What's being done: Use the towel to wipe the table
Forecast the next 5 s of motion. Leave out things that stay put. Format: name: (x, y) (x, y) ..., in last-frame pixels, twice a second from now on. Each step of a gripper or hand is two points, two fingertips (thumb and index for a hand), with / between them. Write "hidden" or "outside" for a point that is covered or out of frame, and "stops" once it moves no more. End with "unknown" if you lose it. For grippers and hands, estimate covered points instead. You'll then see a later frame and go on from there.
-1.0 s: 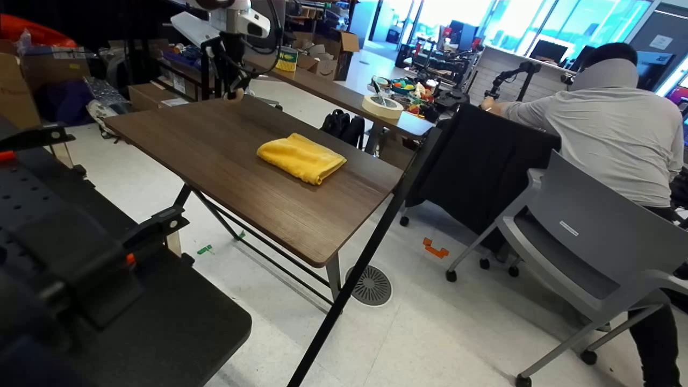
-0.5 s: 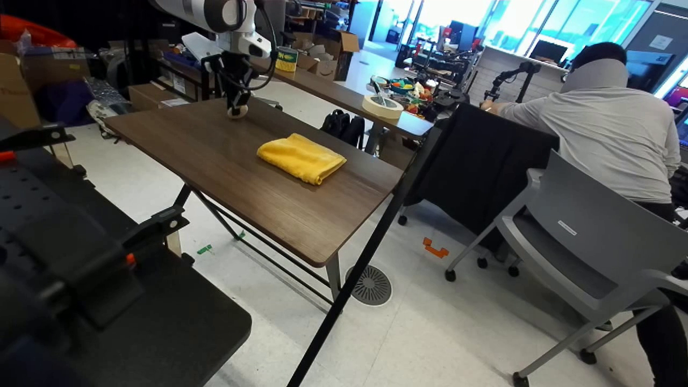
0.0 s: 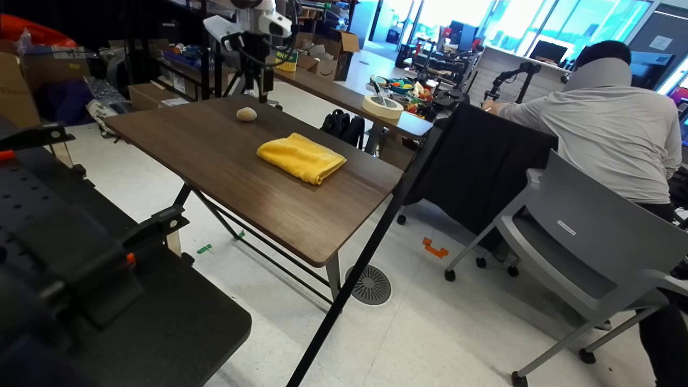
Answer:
yellow folded towel: (301, 158) (301, 159) (297, 161) (264, 149) (229, 136) (216, 135) (235, 152) (218, 146) (193, 133) (230, 148) (244, 151)
small tan potato: (246, 114) (245, 114) (245, 114) (245, 113) (241, 112) (234, 109) (230, 108) (231, 108) (231, 108) (231, 108) hidden
grey wheeled chair: (586, 249) (581, 247) (589, 250) (631, 265) hidden hidden hidden hidden hidden hidden hidden
human hand on the left: (490, 101)/(483, 104) (496, 90)/(488, 93) (527, 83)/(517, 87) (608, 101)/(599, 101) outside outside outside outside outside outside outside
gripper: (262, 103)/(250, 91) (297, 131)/(289, 119) (302, 171)/(297, 159) (263, 159)/(252, 150) (204, 134)/(184, 129) (196, 133)/(171, 129) (246, 163)/(227, 158) (229, 155)/(204, 152) (188, 135)/(157, 136) (238, 155)/(215, 152) (265, 175)/(250, 168)

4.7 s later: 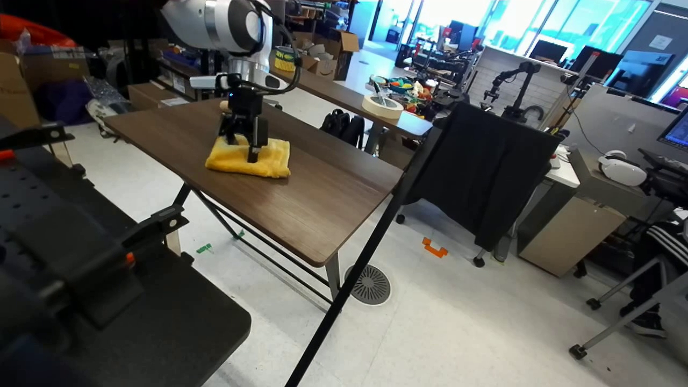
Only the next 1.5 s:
yellow folded towel: (249, 156) (241, 148) (232, 139) (220, 126)
gripper: (252, 164)/(231, 159) (263, 175)/(250, 167) (232, 152)/(214, 142) (226, 123)/(202, 110)

